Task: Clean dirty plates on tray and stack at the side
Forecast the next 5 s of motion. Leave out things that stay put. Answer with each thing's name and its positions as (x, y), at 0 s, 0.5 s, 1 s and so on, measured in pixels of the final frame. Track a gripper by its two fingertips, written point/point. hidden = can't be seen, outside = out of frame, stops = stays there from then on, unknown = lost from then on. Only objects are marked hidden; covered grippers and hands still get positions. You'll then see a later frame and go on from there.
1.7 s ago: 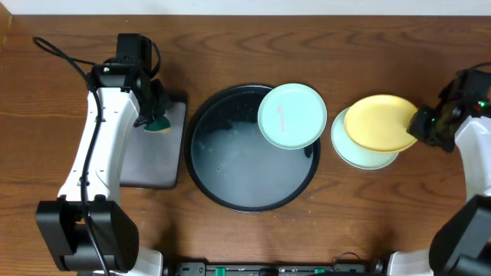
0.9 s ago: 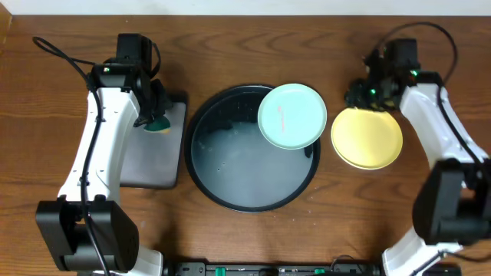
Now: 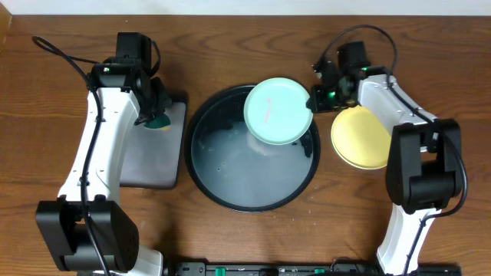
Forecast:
mint green plate: (278, 111) (264, 127) (257, 138) (257, 138) (257, 138) (255, 137) (252, 135) (250, 134) stops
green and yellow sponge: (157, 118) (160, 118) (166, 117) (177, 117) (184, 117) (184, 117) (196, 121) (224, 131) (245, 137) (241, 140) (234, 136)
robot's left gripper: (150, 110)/(152, 108) (151, 109)/(153, 108) (160, 108)/(163, 107) (171, 112)/(173, 111) (179, 108)/(181, 108) (179, 108)/(181, 108) (184, 112)/(186, 111) (225, 120)/(227, 119) (250, 134)/(252, 133) (236, 121)/(238, 120) (242, 137)/(244, 137)
robot's right gripper: (307, 105)/(307, 105) (287, 115)/(287, 115) (278, 122)/(292, 117) (280, 143)/(285, 143) (285, 137)/(296, 138) (288, 140)/(292, 140) (281, 126)/(281, 126) stops

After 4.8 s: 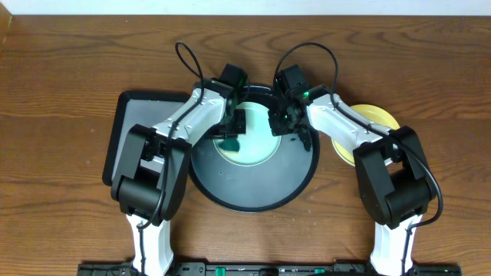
mint green plate: (247, 133) (247, 134) (246, 135) (245, 135) (245, 137) (245, 136) (245, 136) (247, 138) (269, 117) (267, 117) (276, 97)
green and yellow sponge: (229, 140) (239, 131) (228, 140) (228, 134) (239, 146) (222, 126) (197, 112) (180, 108) stops
robot's left gripper: (230, 136)/(232, 136) (238, 121)/(240, 121) (237, 141)/(239, 141) (227, 127)/(229, 127) (242, 141)/(244, 141) (221, 118)/(224, 118) (198, 100)/(201, 100) (173, 98)/(176, 98) stops
robot's right gripper: (278, 127)/(278, 127) (278, 127)/(278, 127) (277, 127)/(277, 127) (277, 127)/(277, 127) (276, 128)/(276, 128) (276, 128)/(276, 128) (274, 130)/(279, 129) (277, 131)/(277, 131) (300, 103)/(300, 103) (293, 104)/(293, 104) (306, 96)/(306, 96)

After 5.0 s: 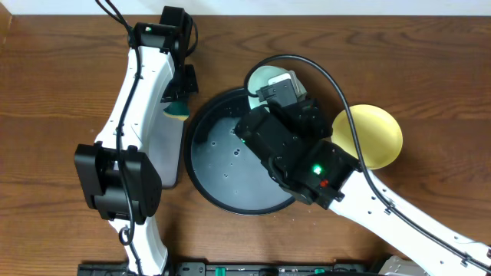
mint green plate: (276, 97) (280, 94) (280, 94) (274, 110) (330, 104) (358, 117) (365, 127) (366, 131) stops
green and yellow sponge: (177, 107) (177, 107) (177, 107) (177, 105) (177, 105) (177, 105) (170, 111) (158, 122) (146, 132) (152, 143) (152, 142)
robot's left gripper: (173, 98)/(176, 98) (173, 98)/(176, 98) (173, 97)/(176, 97) (174, 95)/(176, 95) (174, 95)/(176, 95) (174, 95)/(176, 95) (174, 95)/(176, 95) (166, 107)/(168, 107) (144, 125)/(146, 124) (139, 140)/(160, 132) (108, 111)/(139, 95)
robot's right gripper: (306, 96)/(306, 96) (309, 95)/(309, 95) (309, 95)/(309, 95) (303, 99)/(303, 99) (369, 94)/(369, 94) (407, 117)/(407, 117) (402, 127)/(403, 127) (373, 111)/(394, 115) (332, 94)/(365, 92) (329, 96)/(369, 94) (353, 62)/(402, 61)

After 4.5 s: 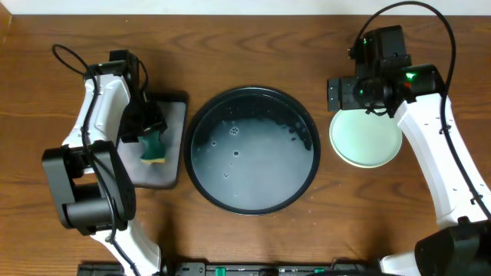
robot's left gripper: (139, 140)/(160, 132) (108, 111)/(139, 95) (107, 111)/(138, 95) (107, 112)/(138, 95) (107, 112)/(138, 95) (107, 112)/(138, 95) (107, 112)/(138, 95) (103, 112)/(134, 96) (103, 118)/(135, 106) (122, 154)/(152, 146) (127, 161)/(158, 155)
robot's right gripper: (329, 96)/(369, 94) (353, 62)/(402, 61) (390, 61)/(450, 63) (392, 62)/(446, 67) (376, 134)/(421, 138) (366, 155)/(407, 159) stops

